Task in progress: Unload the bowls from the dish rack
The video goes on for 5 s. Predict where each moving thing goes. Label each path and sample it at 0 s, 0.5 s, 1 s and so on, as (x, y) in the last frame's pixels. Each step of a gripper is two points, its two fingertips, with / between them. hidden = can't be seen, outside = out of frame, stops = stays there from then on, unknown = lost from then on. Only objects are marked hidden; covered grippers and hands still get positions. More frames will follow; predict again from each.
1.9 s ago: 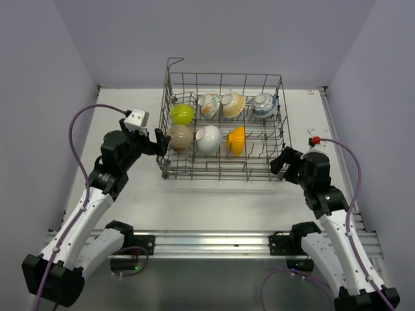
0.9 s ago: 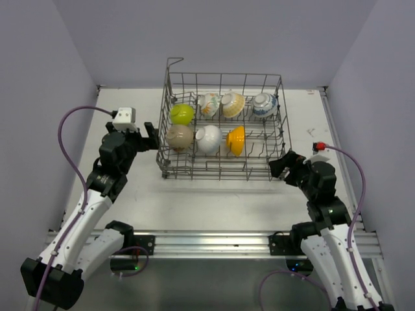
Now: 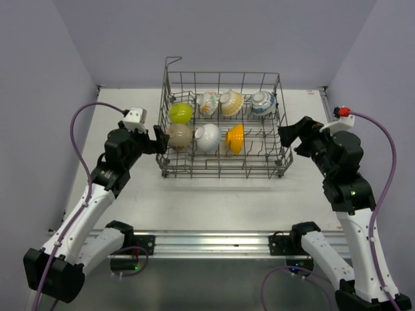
orange bowl: (235, 139) (235, 139) (235, 139) (235, 139) (234, 139) (239, 134) (247, 128) (247, 128) (247, 133) (250, 135) (250, 140)
robot's left gripper: (146, 132)/(168, 135) (152, 133)/(174, 138) (154, 133)/(175, 138) (155, 133)/(176, 138) (158, 134)/(179, 140) (154, 132)/(176, 138) (161, 104)/(185, 113) (223, 141)/(243, 157) (228, 134)/(250, 146) (237, 142)/(245, 146) (236, 140)/(236, 141)
robot's right gripper: (280, 127)/(300, 134) (252, 135)/(267, 140) (239, 138)/(254, 141) (232, 142)/(239, 143) (236, 138)/(238, 139) (237, 123)/(237, 123) (249, 115)/(249, 116) (248, 115)/(248, 115) (250, 124)/(250, 124) (250, 128)/(250, 128) (248, 126)/(250, 131)

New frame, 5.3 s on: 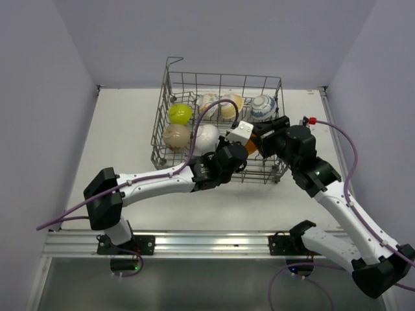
orange bowl: (250, 142) (185, 97) (111, 77) (125, 114) (131, 118) (135, 121) (135, 123) (134, 124) (134, 124) (134, 124) hidden
robot's left gripper: (229, 141)/(230, 141) (183, 95)/(184, 95) (92, 89)/(93, 88) (119, 123)/(120, 123) (130, 132)/(130, 131) (131, 131)/(132, 130) (130, 135)/(133, 130) (121, 137)/(130, 125) (118, 109)/(135, 100) (155, 121)/(172, 119) (162, 121)/(179, 122)
robot's right gripper: (248, 124)/(252, 136) (264, 131)/(270, 144) (254, 143)/(266, 156) (254, 146)/(270, 158) (254, 148)/(270, 160) (254, 150)/(270, 161) (255, 152)/(270, 163) (255, 154)/(271, 165) (250, 140)/(267, 151) (226, 131)/(244, 140) (214, 131)/(229, 138)

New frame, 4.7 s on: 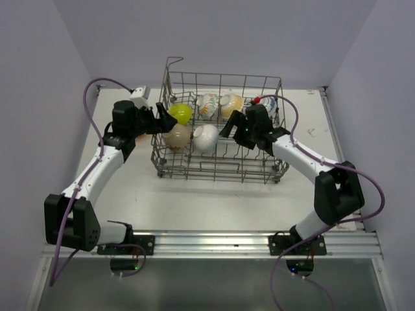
white bowl: (206, 137) (207, 138) (208, 138) (206, 139) (204, 138) (202, 134) (195, 128) (207, 120) (220, 122) (226, 127) (232, 132)
robot's left gripper: (160, 121)/(177, 121) (163, 122)/(180, 123) (163, 122)/(180, 123) (163, 122)/(180, 123) (163, 122)/(181, 123) (163, 122)/(181, 123) (163, 122)/(181, 124) (158, 112)/(179, 115) (178, 100)/(201, 110) (209, 129)/(231, 140) (213, 129)/(237, 136)
robot's right gripper: (220, 134)/(237, 142) (210, 133)/(224, 140) (208, 131)/(218, 137) (209, 130)/(214, 134) (205, 129)/(206, 131) (203, 126)/(204, 127) (196, 120)/(196, 120) (205, 112)/(206, 113) (218, 109)/(218, 110) (227, 107)/(227, 108) (232, 115)/(233, 117)

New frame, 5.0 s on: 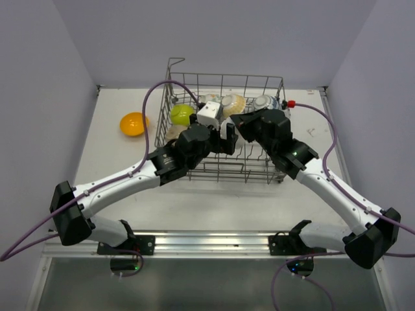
white bowl: (232, 133) (236, 135) (234, 136) (229, 137) (221, 136) (191, 103) (132, 90) (127, 100) (131, 110) (131, 117) (131, 121)
robot's left gripper: (214, 129)/(237, 136) (224, 134)/(231, 136) (221, 136)/(226, 137) (212, 135)/(212, 135) (202, 130)/(203, 130) (177, 104)/(177, 104) (110, 87)/(111, 87) (116, 110)/(116, 110) (122, 117)/(122, 117) (121, 126)/(121, 126) (118, 127)/(124, 122)
robot's right gripper: (232, 116)/(233, 117) (233, 118)/(233, 119) (230, 122)/(231, 123) (226, 124)/(230, 132) (234, 131)/(237, 141) (252, 135)/(255, 146) (248, 149)/(253, 159) (243, 152)/(251, 161) (248, 148)/(256, 157) stops

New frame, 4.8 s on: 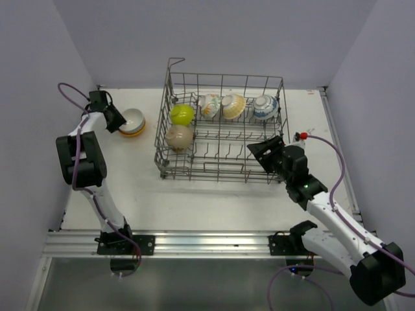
yellow patterned bowl: (233, 106) (233, 106) (233, 106) (233, 106) (233, 106) (233, 106) (233, 107) (233, 106) (232, 106) (231, 99) (230, 95)
robot's left gripper: (119, 128)/(124, 123) (112, 119)/(122, 112) (107, 114)/(123, 103) (150, 118)/(167, 116) (160, 119)/(176, 119) stops
robot's right gripper: (248, 146)/(255, 155) (249, 146)/(255, 155) (248, 146)/(257, 156) (249, 120)/(264, 130) (230, 114)/(245, 121) (225, 111)/(242, 119) (225, 104)/(241, 113) (230, 104)/(241, 112) (230, 104)/(240, 112) (233, 94)/(236, 96) (232, 94)/(234, 96)

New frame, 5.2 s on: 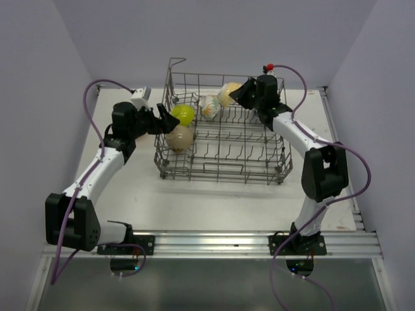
yellow patterned bowl: (230, 95) (233, 108) (234, 113) stops
robot's right gripper: (232, 94)/(234, 96) (234, 92)/(235, 93) (238, 91)/(245, 94) (236, 97)/(242, 95) (239, 99)/(244, 96) (239, 108)/(244, 106) (239, 108)/(243, 106) (240, 106)/(245, 103) (242, 102)/(248, 99) (238, 105)/(244, 102) (241, 104)/(243, 103)

